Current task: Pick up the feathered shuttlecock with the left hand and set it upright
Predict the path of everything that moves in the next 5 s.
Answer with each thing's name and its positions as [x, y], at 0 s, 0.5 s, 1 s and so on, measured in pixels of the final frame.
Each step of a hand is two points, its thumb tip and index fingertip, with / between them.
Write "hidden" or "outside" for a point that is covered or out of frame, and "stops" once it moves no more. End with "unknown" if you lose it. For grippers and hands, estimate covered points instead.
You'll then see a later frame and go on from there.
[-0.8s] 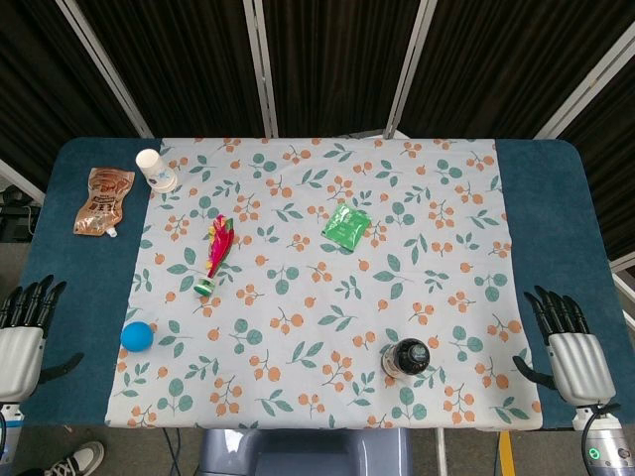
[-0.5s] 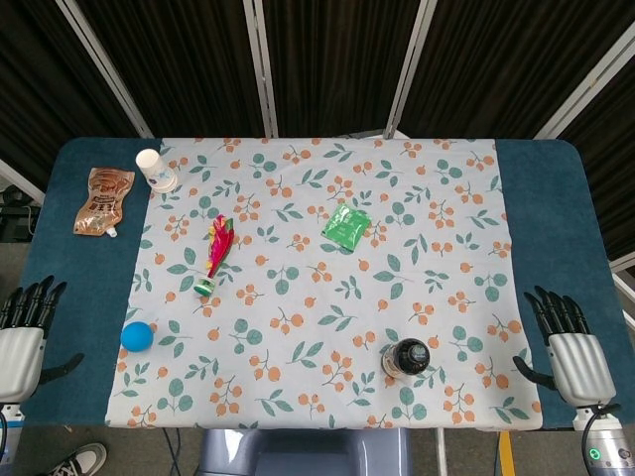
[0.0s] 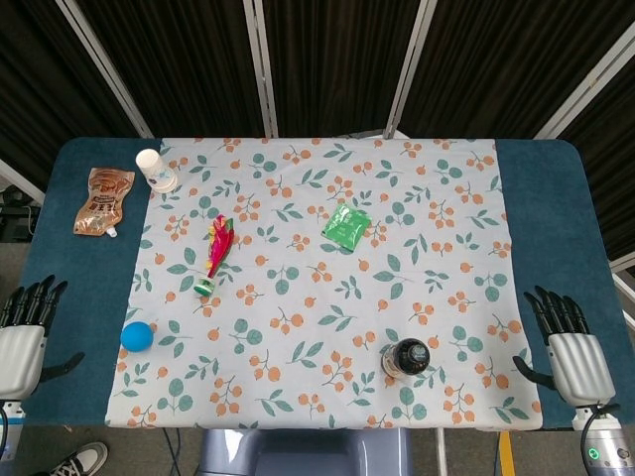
feathered shuttlecock: [215, 255] [215, 255] [215, 255] [215, 255] [215, 255] [215, 255] [215, 255] [216, 255] [222, 255] [229, 253] [237, 247]
left robot hand: [83, 353]/[66, 282] [91, 312]/[78, 255] [121, 272]/[121, 225] [153, 237]/[163, 199] [193, 232]/[207, 198] [219, 235]/[233, 207] [223, 236]/[237, 208] [226, 233]/[237, 211] [228, 230]/[238, 215] [231, 227]/[240, 216] [240, 220]/[249, 211]
right robot hand: [514, 357]/[525, 293] [514, 358]/[525, 293] [516, 358]/[528, 293] [518, 358]/[532, 294] stops

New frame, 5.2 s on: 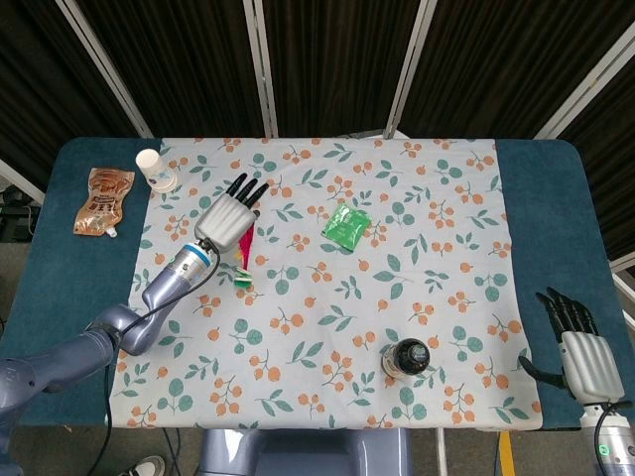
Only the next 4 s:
feathered shuttlecock: [243, 246] [260, 253] [257, 280] [255, 298] [251, 304] [251, 314] [244, 329] [247, 325] [247, 325]
left robot hand: [248, 221]/[258, 212] [266, 245]/[278, 237] [265, 270]/[277, 262] [261, 285]/[273, 277] [258, 293]/[270, 286] [259, 298]/[274, 287] [247, 307]/[274, 279] [188, 307]/[209, 257] [94, 349]/[85, 277]

